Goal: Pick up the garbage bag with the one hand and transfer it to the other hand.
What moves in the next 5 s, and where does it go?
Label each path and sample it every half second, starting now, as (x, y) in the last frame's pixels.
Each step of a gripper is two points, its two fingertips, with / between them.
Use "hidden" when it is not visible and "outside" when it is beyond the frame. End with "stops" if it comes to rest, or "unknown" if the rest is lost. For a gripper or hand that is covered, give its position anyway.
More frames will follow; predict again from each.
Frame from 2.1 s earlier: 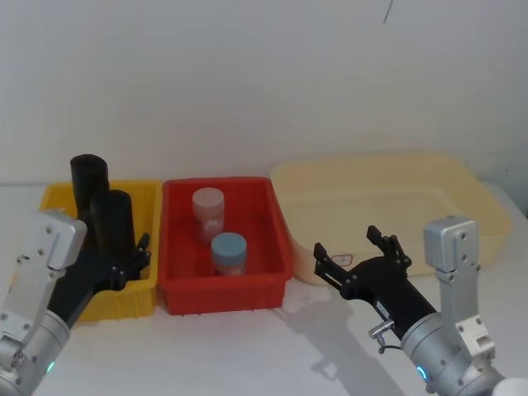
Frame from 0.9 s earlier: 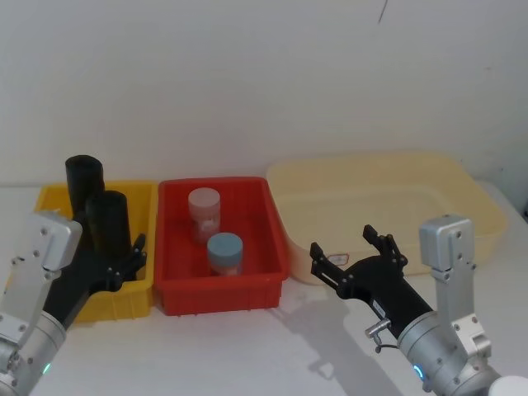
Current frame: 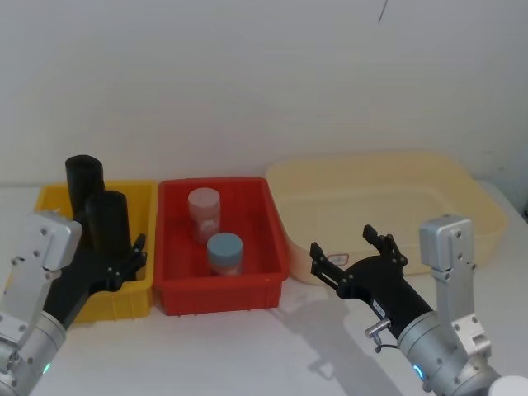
black garbage bag roll: (111, 241) (111, 241) (111, 241) (111, 241) (111, 241) (115, 230) (123, 213) (130, 196) (164, 166) (221, 163) (259, 172)
robot's left gripper: (90, 211)/(147, 236) (84, 214)/(142, 238) (58, 231)/(117, 250) (64, 221)/(121, 239) (84, 207)/(138, 225) (103, 197)/(144, 209) (111, 188)/(138, 196) (132, 153)/(154, 165) (177, 112)/(197, 129) (242, 112)/(259, 130) (275, 122)/(291, 136)

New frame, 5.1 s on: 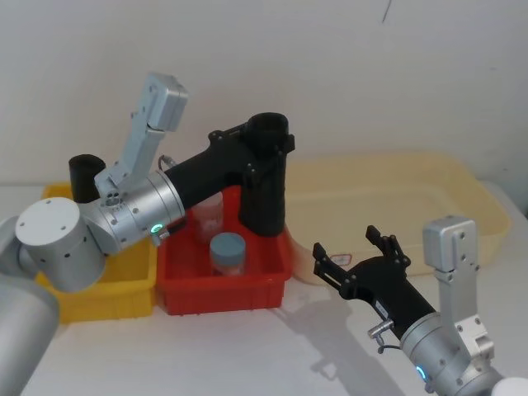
black garbage bag roll: (265, 174) (271, 178) (275, 181) (275, 181) (275, 181) (275, 181) (274, 181) (272, 182) (299, 169) (338, 166) (380, 210)
robot's left gripper: (278, 123)/(294, 137) (286, 127)/(303, 140) (289, 128)/(305, 141) (290, 128)/(306, 141) (290, 128)/(306, 141) (290, 128)/(306, 141) (290, 128)/(306, 141) (288, 126)/(310, 143) (279, 121)/(317, 150) stops
robot's right gripper: (314, 243)/(365, 225) (305, 234)/(357, 216) (269, 222)/(321, 201) (257, 230)/(307, 209) (257, 221)/(307, 203) (254, 216)/(299, 199) (257, 213)/(282, 203) (255, 215)/(280, 204) (266, 208)/(291, 198) (319, 174)/(345, 169) (378, 150)/(418, 144)

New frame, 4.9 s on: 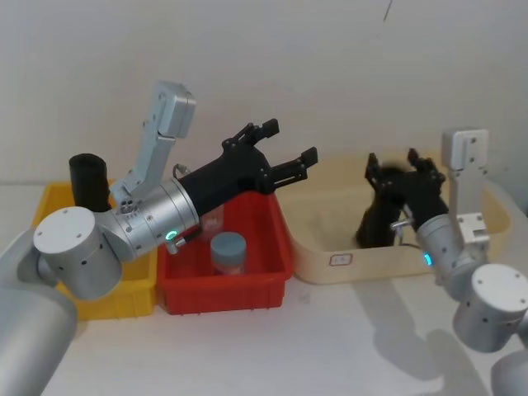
robot's left gripper: (279, 121)/(317, 150) (279, 121)/(317, 150) (274, 119)/(312, 149) (228, 115)/(271, 144) (164, 130)/(213, 155) (150, 141)/(200, 163) (149, 145)/(198, 167) stops
robot's right gripper: (371, 152)/(406, 147) (396, 145)/(449, 132) (392, 139)/(444, 122) (367, 136)/(418, 117) (332, 148)/(382, 127) (276, 188)/(322, 159) (244, 223)/(287, 188) (224, 245)/(264, 211) (208, 252)/(248, 221) (204, 249)/(243, 219) (206, 247)/(245, 215)

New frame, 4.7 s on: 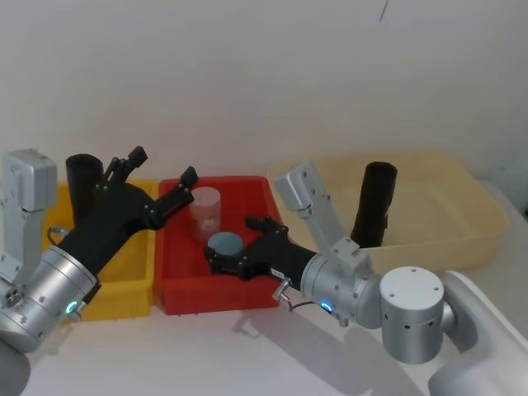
small jar with blue lid: (226, 257) (226, 257) (226, 257) (226, 257) (226, 257) (228, 245) (254, 194) (279, 176) (293, 194) (308, 211) (296, 203)
robot's right gripper: (205, 247)/(244, 217) (207, 248)/(246, 215) (204, 249)/(244, 220) (203, 250)/(242, 222) (203, 251)/(235, 227) (207, 238)/(233, 221) (230, 173)/(258, 159) (288, 125)/(318, 116) (305, 145)/(334, 134) (304, 163)/(345, 145) (291, 162)/(335, 143)

